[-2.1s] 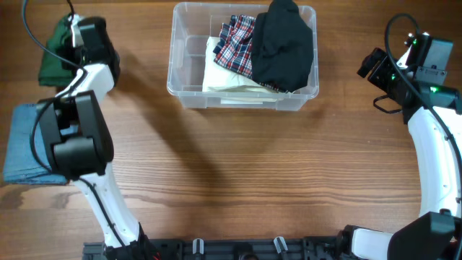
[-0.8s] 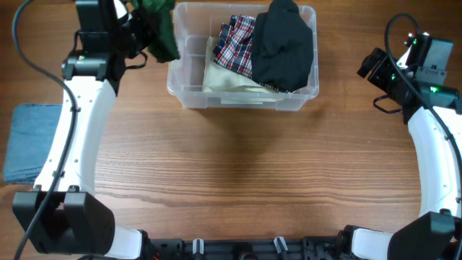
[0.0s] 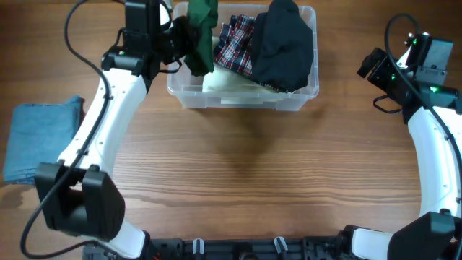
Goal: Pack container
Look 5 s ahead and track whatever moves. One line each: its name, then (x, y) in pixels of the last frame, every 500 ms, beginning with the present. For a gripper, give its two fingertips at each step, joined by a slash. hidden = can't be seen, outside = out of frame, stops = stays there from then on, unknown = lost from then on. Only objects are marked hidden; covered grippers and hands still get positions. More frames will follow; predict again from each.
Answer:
dark green cloth: (201, 33) (198, 40) (203, 51) (199, 53) stops
robot's left gripper: (198, 34)/(199, 34) (196, 43)/(197, 43) (193, 51)/(200, 46) (193, 46)/(200, 42) (159, 53)/(176, 48) (118, 107)/(141, 104) (88, 126)/(121, 119) (65, 140)/(102, 130) (54, 144)/(91, 135) (54, 145)/(91, 145) (48, 143)/(82, 148)

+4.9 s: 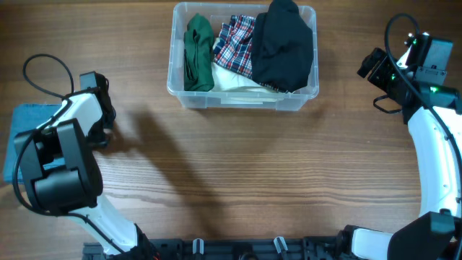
folded blue denim cloth: (43, 142) (39, 142) (38, 142) (38, 142) (45, 139) (66, 119) (87, 85) (109, 61) (147, 36) (207, 23) (232, 28)
robot's left gripper: (50, 143)/(86, 148) (33, 149)/(68, 152) (59, 149)/(66, 149) (61, 148)/(66, 148) (71, 141)/(73, 141) (91, 119)/(92, 119) (95, 92)/(96, 91) (108, 72)/(109, 71) (141, 38)/(142, 37) (213, 15)/(214, 15) (244, 29)/(244, 29)

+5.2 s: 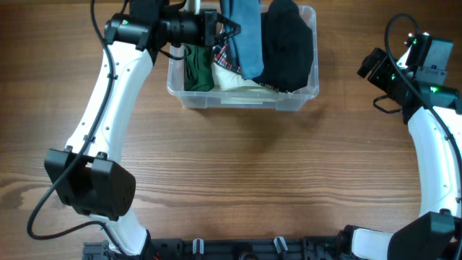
folded blue denim cloth: (243, 30) (240, 36) (238, 39) (231, 39) (214, 43) (213, 44) stops
robot's left gripper: (237, 29)/(238, 29) (236, 36)/(236, 36) (236, 43)/(237, 43) (221, 42)/(222, 42) (188, 40)/(194, 40) (182, 39)/(196, 40) (194, 11)/(201, 12) (199, 33)/(203, 34) (199, 34)/(204, 35) (179, 29)/(210, 36) (150, 20)/(195, 31)

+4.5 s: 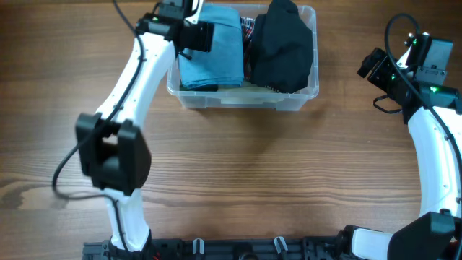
robot's left gripper: (179, 29)/(210, 36) (150, 20)/(195, 31) (138, 68)/(182, 75) (102, 46)/(153, 48) (105, 84)/(151, 90) (120, 116)/(161, 124) (128, 128)/(168, 136) (131, 136)/(168, 141) stops
robot's right gripper: (366, 61)/(398, 80) (366, 61)/(398, 80) (366, 61)/(398, 80) (366, 61)/(398, 80) (366, 61)/(398, 80) (366, 61)/(398, 80) (366, 61)/(398, 80) (366, 61)/(398, 80) (366, 61)/(398, 80) (366, 61)/(398, 80) (354, 50)/(391, 65)

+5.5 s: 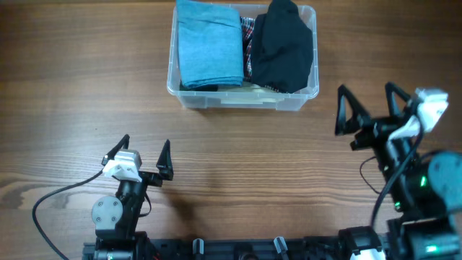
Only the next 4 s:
robot's right gripper: (340, 89)/(385, 82) (316, 130)/(360, 114) (312, 137)/(352, 123) (316, 137)/(357, 127) stops

